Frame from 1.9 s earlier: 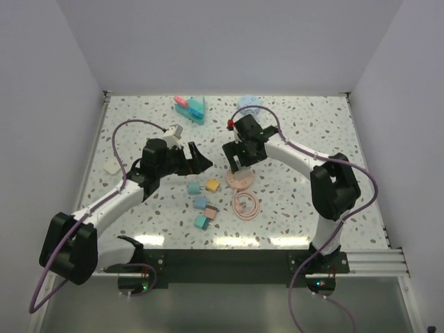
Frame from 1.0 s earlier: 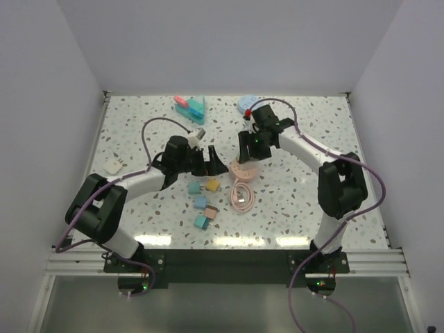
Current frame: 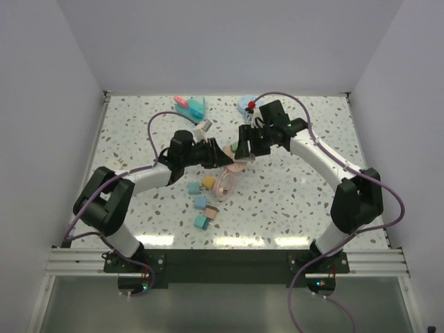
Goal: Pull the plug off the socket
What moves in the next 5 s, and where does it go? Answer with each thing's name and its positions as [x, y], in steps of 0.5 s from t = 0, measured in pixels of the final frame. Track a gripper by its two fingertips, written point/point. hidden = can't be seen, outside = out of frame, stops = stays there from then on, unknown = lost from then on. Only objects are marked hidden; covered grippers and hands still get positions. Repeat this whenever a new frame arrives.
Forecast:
round pink socket with cord: [236, 159] [207, 147] [203, 135] [206, 147] [209, 159] [217, 166] [219, 168] [221, 167] [221, 162] [212, 153] [204, 142]
white plug: [245, 157] [254, 147] [238, 177] [233, 185] [229, 193] stops
green plug: [237, 146] [208, 135] [202, 121] [207, 133] [212, 145] hidden hidden hidden hidden hidden hidden
yellow plug: [208, 182] [196, 172] stops
robot's left gripper: [228, 160]/[232, 160] [200, 151]/[205, 149] [197, 138]/[200, 137] [191, 161]/[196, 159] [196, 165]/[201, 164] [210, 169]/[216, 168] [212, 170]/[217, 169] [212, 166]/[217, 166] [215, 162]/[219, 162] [202, 154]/[208, 152] [198, 144]/[204, 142]
robot's right gripper: [236, 156]/[249, 155] [245, 145]/[257, 145] [229, 175]/[240, 176] [213, 183]/[229, 185] [224, 152]/[242, 152] [215, 159]/[232, 157] [217, 161]/[225, 161] [223, 160]/[230, 159] [225, 157]/[233, 157] [236, 163]/[246, 164] [230, 184]/[238, 185]

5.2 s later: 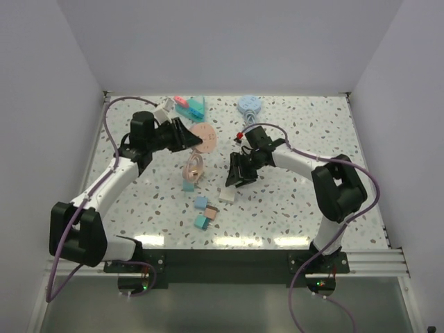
round pink socket with cord: [203, 138] [211, 148] [218, 130] [225, 109] [226, 100] [224, 103] [220, 107] [219, 109] [222, 109] stops
green plug: hidden [221, 175] [218, 168] stops
teal triangular socket: [193, 110] [193, 110] [193, 110] [193, 110] [193, 110] [193, 110] [195, 110] [196, 110] [198, 105] [195, 133] [192, 149]
bright blue square plug: [196, 112] [196, 112] hidden hidden hidden hidden [191, 113] [192, 114] [193, 112] [186, 140] [183, 157]
bright pink square plug: [181, 101] [181, 101] hidden hidden [182, 99] hidden hidden hidden [191, 91] [184, 119] [180, 135]
robot's left gripper: [197, 141]/[201, 140] [203, 153]/[206, 154] [207, 142]/[211, 141] [224, 110]/[226, 107] [223, 106]/[225, 102] [220, 106]/[227, 93] [196, 79]/[210, 70] [183, 119]/[195, 110] [192, 110]/[194, 109] [186, 137]/[189, 136] [182, 155]/[185, 153]
robot's right gripper: [227, 185]/[235, 185] [225, 184]/[242, 184] [238, 166]/[257, 168] [239, 158]/[258, 162] [239, 152]/[258, 157] [239, 154]/[257, 159] [238, 154]/[256, 160] [236, 152]/[254, 158] [235, 154]/[254, 160] [231, 150]/[231, 150] [217, 151]/[217, 151]

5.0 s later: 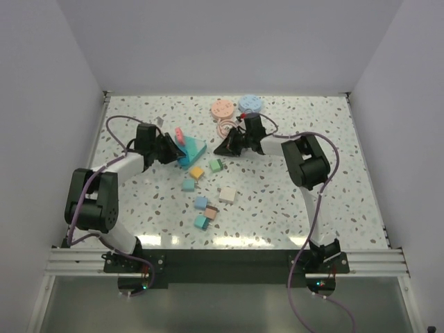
white plug: [228, 195] [230, 202] [232, 207] stops
green plug: [216, 166] [208, 193] stops
teal triangular socket: [192, 150] [195, 153] [204, 155] [218, 146] [225, 150] [233, 153] [264, 153] [248, 160] [242, 168] [236, 170] [233, 169]
bright blue square plug: [182, 157] [185, 161] [193, 160] [208, 152] [215, 156] [216, 160] [207, 159] [201, 184] stops
bright pink square plug: [180, 136] [183, 139] [193, 139] [207, 129] [210, 136] [218, 140] [249, 139] [230, 152] [224, 161] [219, 164] [215, 162]
robot's left gripper: [181, 156]/[184, 154] [184, 160]/[187, 158] [191, 160]/[194, 159] [207, 151]/[208, 150] [214, 156]/[216, 154] [215, 159]/[216, 157] [206, 158]/[208, 156] [193, 185]/[203, 178] [194, 169]/[207, 160] [213, 171]/[221, 162] [218, 165]/[220, 163]
robot's right gripper: [214, 152]/[214, 152] [220, 192]/[220, 192] [212, 162]/[224, 168] [215, 148]/[228, 156] [224, 146]/[230, 148] [229, 146]/[236, 146] [262, 145]/[270, 144] [246, 159]/[253, 157] [239, 166]/[246, 164] [234, 167]/[241, 165] [233, 165]/[240, 163]

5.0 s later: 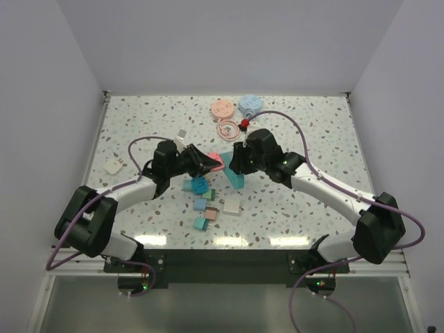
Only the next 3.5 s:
teal triangular socket: [232, 169] [229, 168] [269, 162] [260, 162] [247, 131] [237, 106] stops
bright pink square plug: [215, 162] [208, 163] [214, 156] [223, 174] stops
robot's left gripper: [218, 165]/[220, 163] [212, 167]/[213, 164] [217, 161]/[219, 158] [210, 185]/[221, 179] [207, 172]/[223, 165] [179, 153]/[197, 143] [172, 145]/[190, 137] [179, 143]/[196, 137]
robot's right gripper: [233, 165]/[240, 163] [230, 162]/[238, 161] [267, 153]/[275, 153] [256, 154]/[264, 153] [249, 123]/[255, 125] [236, 99]/[240, 103] [239, 98]/[253, 108] [257, 132]/[275, 136]

